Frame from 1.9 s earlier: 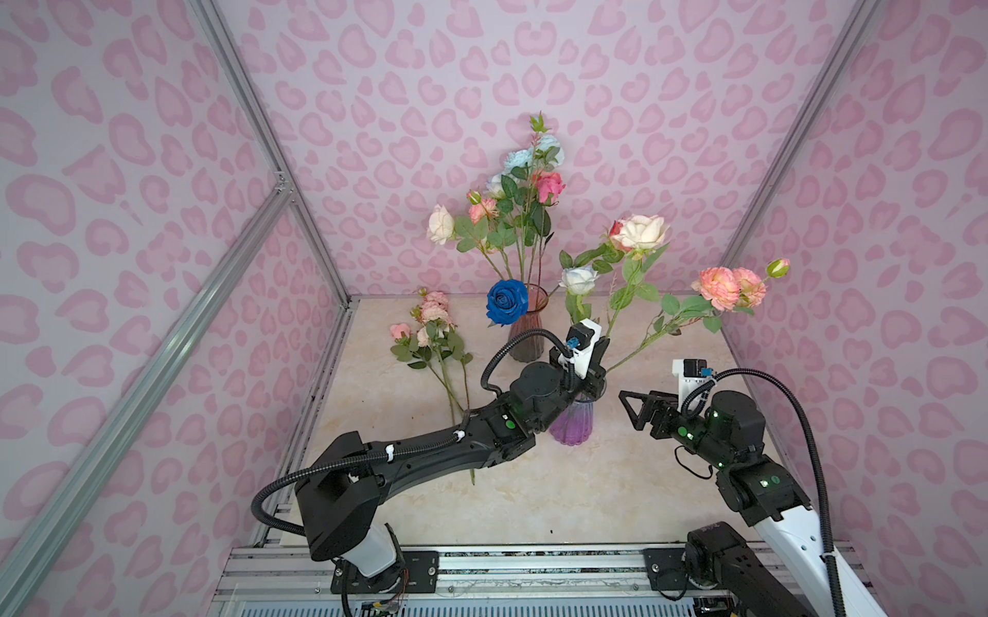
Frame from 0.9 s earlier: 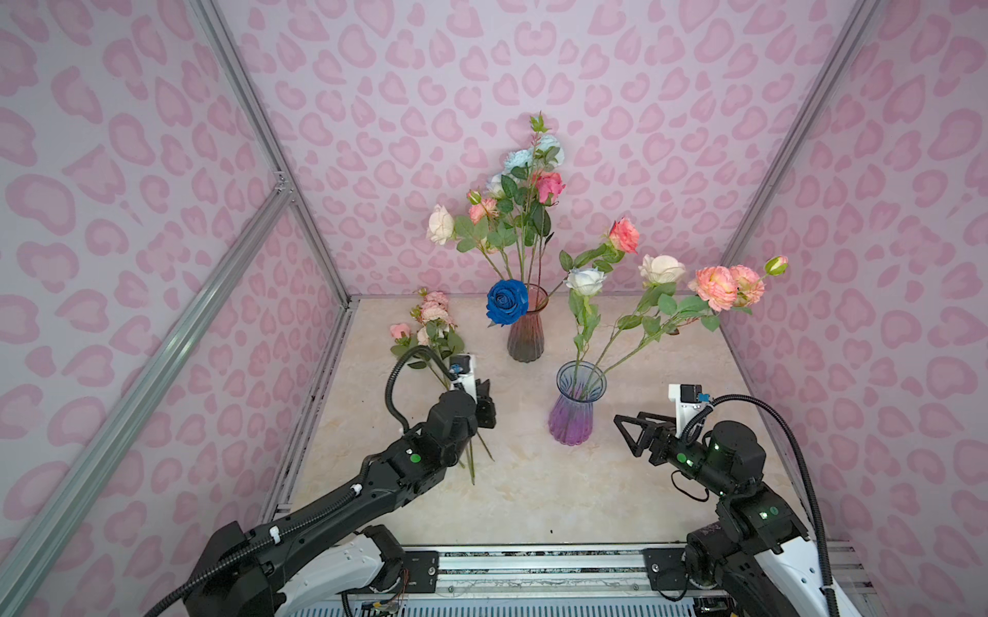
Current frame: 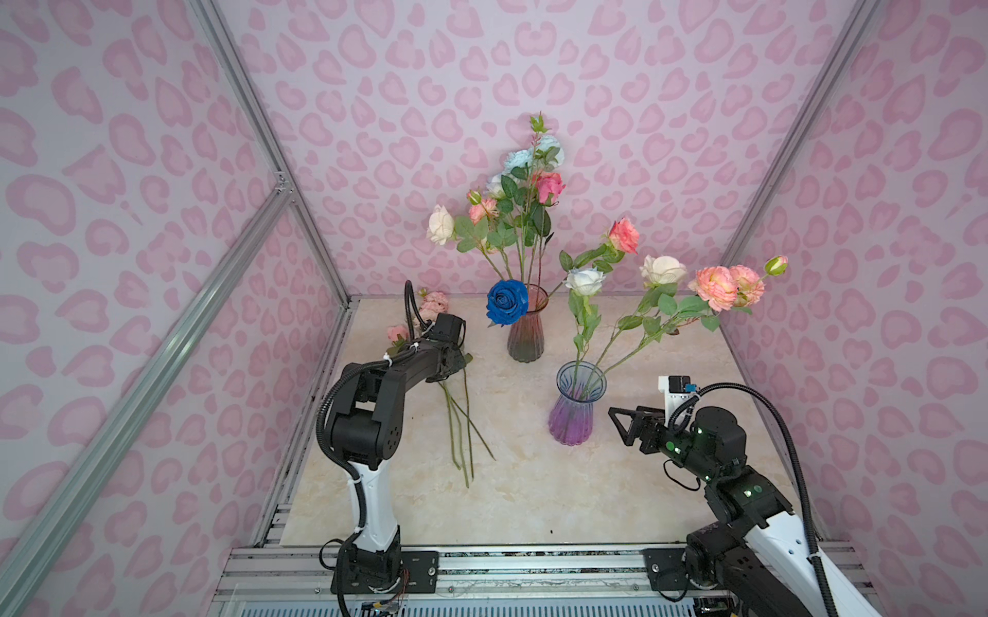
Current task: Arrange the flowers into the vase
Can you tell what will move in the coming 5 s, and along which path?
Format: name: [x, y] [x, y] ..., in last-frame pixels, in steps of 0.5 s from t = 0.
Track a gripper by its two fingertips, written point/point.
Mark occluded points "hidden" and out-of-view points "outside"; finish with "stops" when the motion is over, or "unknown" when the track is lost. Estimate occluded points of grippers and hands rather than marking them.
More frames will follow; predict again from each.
cream peony spray: [443, 372] [443, 372] [442, 372] [440, 369] [430, 357] [428, 331] [465, 305] [545, 256] [601, 243] [617, 263] [624, 284]
robot's left gripper: [442, 367]/[448, 364] [443, 351]/[450, 348] [431, 358]/[437, 356] [432, 364]/[436, 363] [430, 344]/[431, 343] [428, 331]/[430, 331] [469, 329]/[471, 329] [560, 295]/[562, 297] [618, 255]/[620, 257] [620, 299]/[623, 301] [606, 326]/[621, 334]

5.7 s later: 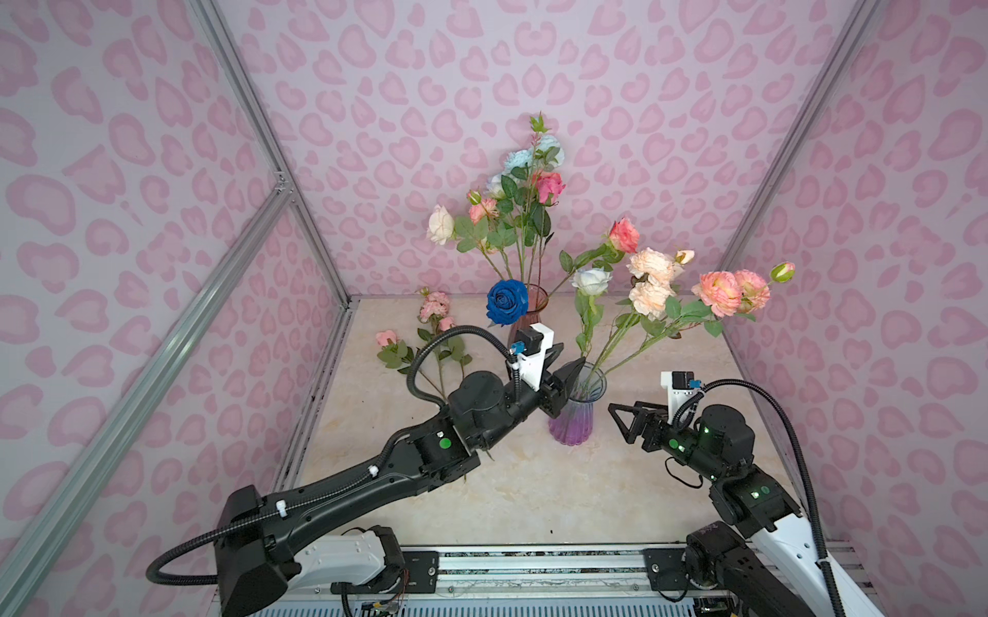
open pink rose: [423, 383] [423, 383] [423, 383] [423, 384] [423, 386] [423, 373] [401, 353] [407, 331] [453, 308] [520, 265] [586, 240]
robot's left gripper: [563, 345]/[583, 359] [424, 386]/[447, 378] [414, 378]/[427, 365] [422, 375]/[429, 369] [423, 378]/[424, 376] [426, 366]/[427, 365] [409, 353]/[411, 352] [414, 345]/[416, 344] [466, 344]/[468, 344] [528, 322]/[531, 324] [592, 277]/[595, 279]
robot's right gripper: [610, 406]/[634, 404] [604, 412]/[628, 410] [604, 412]/[629, 410] [602, 414]/[628, 412] [599, 424]/[622, 419] [598, 417]/[621, 412] [597, 410]/[619, 405] [593, 406]/[616, 400] [599, 405]/[623, 398] [604, 406]/[630, 399] [608, 404]/[635, 398]

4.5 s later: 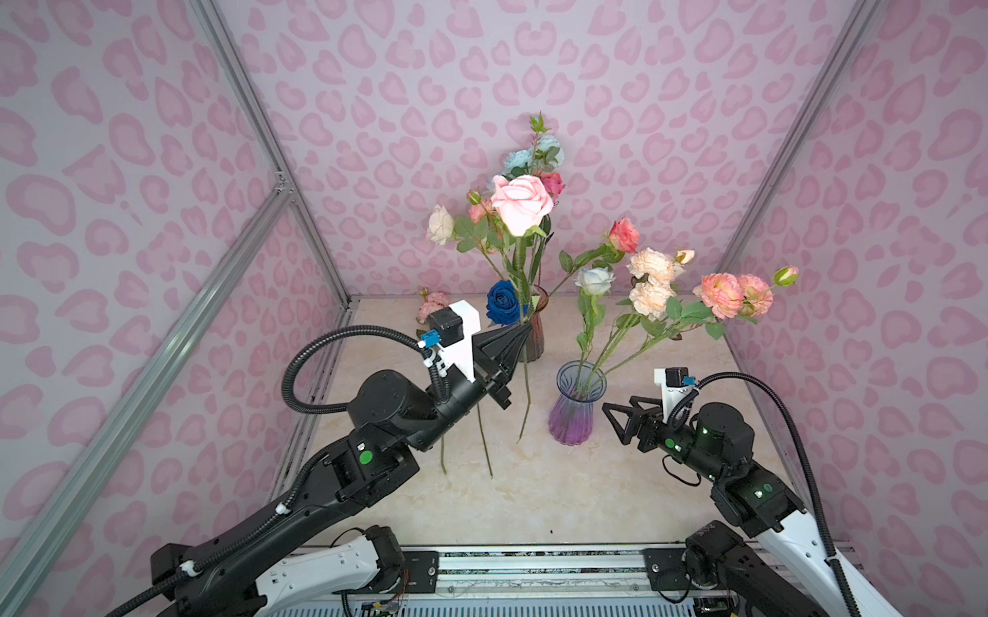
open pink rose: [520, 265] [586, 240] [604, 269] [580, 308] [559, 318] [552, 326] [571, 319] [562, 310] stops
robot's left gripper: [528, 322]/[531, 324] [592, 277]/[595, 279] [605, 298]/[607, 299] [580, 332]/[592, 339] [559, 334]/[591, 350] [547, 335]/[590, 360] [565, 341]/[606, 367] [543, 360]/[584, 387] [478, 383]/[521, 399] [427, 393]/[450, 386] [430, 378]/[448, 370]

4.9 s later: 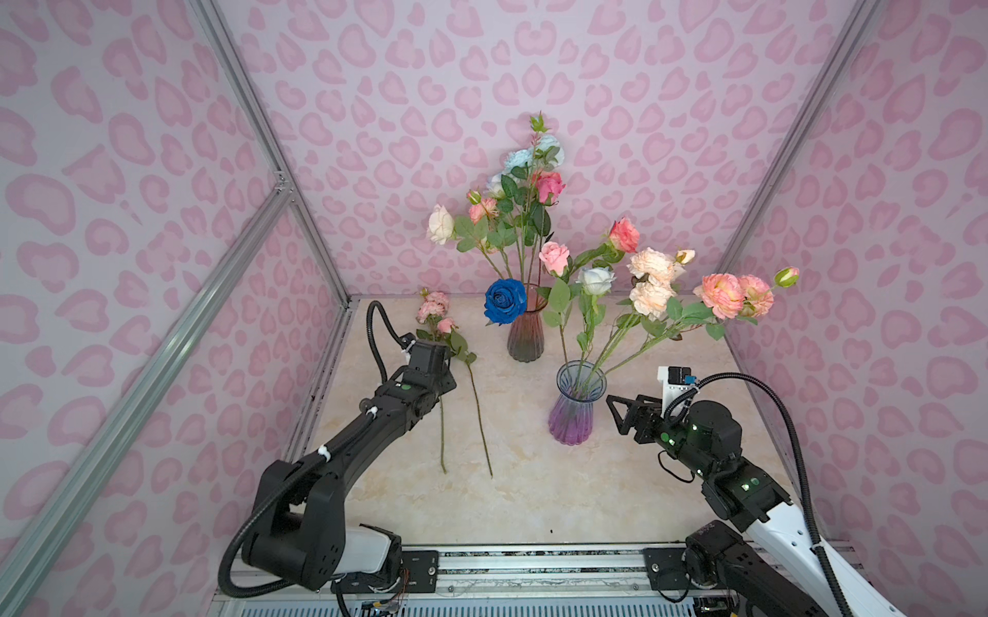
pink rosebud stem: [465, 379] [465, 379] [465, 379] [465, 379] [465, 382] [460, 372] [440, 349] [427, 308] [489, 276] [553, 247] [605, 233]
robot's left gripper: [426, 381]/[445, 372] [436, 372]/[452, 364] [458, 363]/[473, 357] [463, 377]/[475, 373] [468, 375]/[471, 375] [468, 364]/[470, 364] [450, 349]/[451, 348] [443, 327]/[445, 327] [466, 313]/[469, 314] [572, 301]/[575, 303] [615, 278]/[617, 280]

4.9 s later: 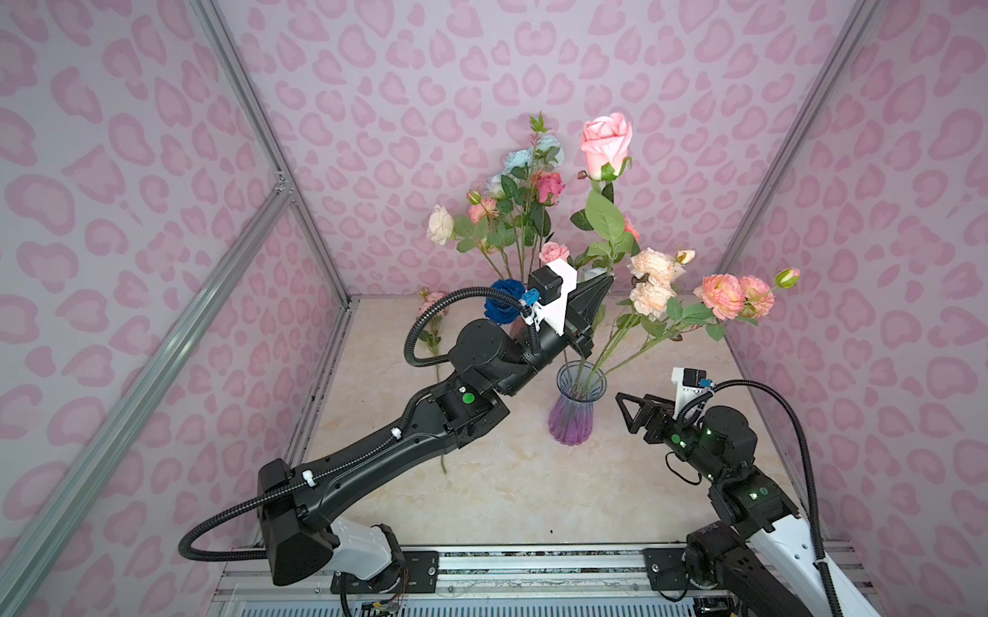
pink rosebud stem: [602, 227] [598, 281] [598, 310] stops
pink peony spray: [434, 358] [434, 358] [434, 358] [434, 358] [434, 358] [434, 358] [436, 362] [435, 346] [436, 290] [474, 211] [568, 167]
robot's left gripper: [611, 277]/[613, 279] [606, 317]/[608, 318] [576, 337]/[604, 354] [496, 377]/[526, 387] [415, 377]/[438, 364] [432, 371]/[448, 364] [441, 370]/[443, 369] [441, 362]/[443, 361] [446, 334]/[448, 333] [497, 310]/[499, 312] [562, 280]/[565, 282]

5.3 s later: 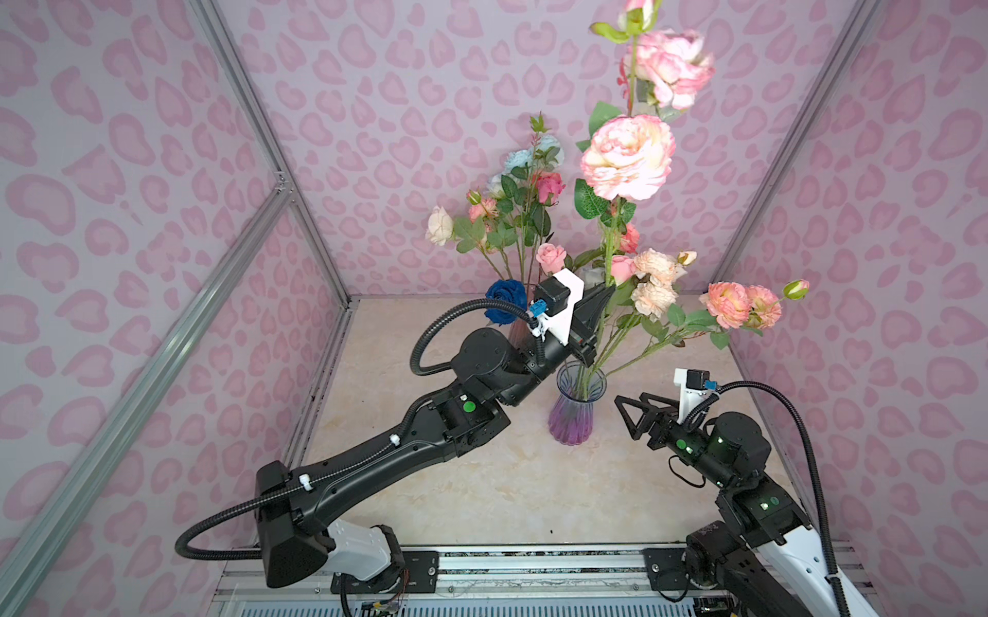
pink rosebud stem: [604, 315] [604, 315] [603, 314] [601, 312] [601, 312] [601, 312] [601, 312] [601, 312] [601, 312] [597, 305] [596, 296]
pink peony spray: [631, 171] [636, 231] [617, 276] [615, 282] [617, 281] [616, 282] [616, 282] [616, 282] [616, 282] [615, 275] [613, 267]
robot's left gripper: [609, 283]/[612, 285] [609, 312]/[611, 314] [592, 353]/[598, 358] [578, 357]/[601, 377] [549, 386]/[569, 406] [473, 411]/[495, 413] [447, 418]/[470, 415] [439, 423]/[461, 419] [437, 421]/[458, 417] [434, 419]/[455, 415] [427, 418]/[448, 413]
robot's right gripper: [616, 398]/[640, 396] [616, 403]/[640, 400] [614, 405]/[638, 404] [614, 404]/[638, 403] [612, 405]/[637, 403] [608, 431]/[628, 436] [588, 447]/[601, 453] [563, 447]/[579, 454] [553, 442]/[568, 450] [550, 429]/[564, 438] [554, 419]/[570, 428]

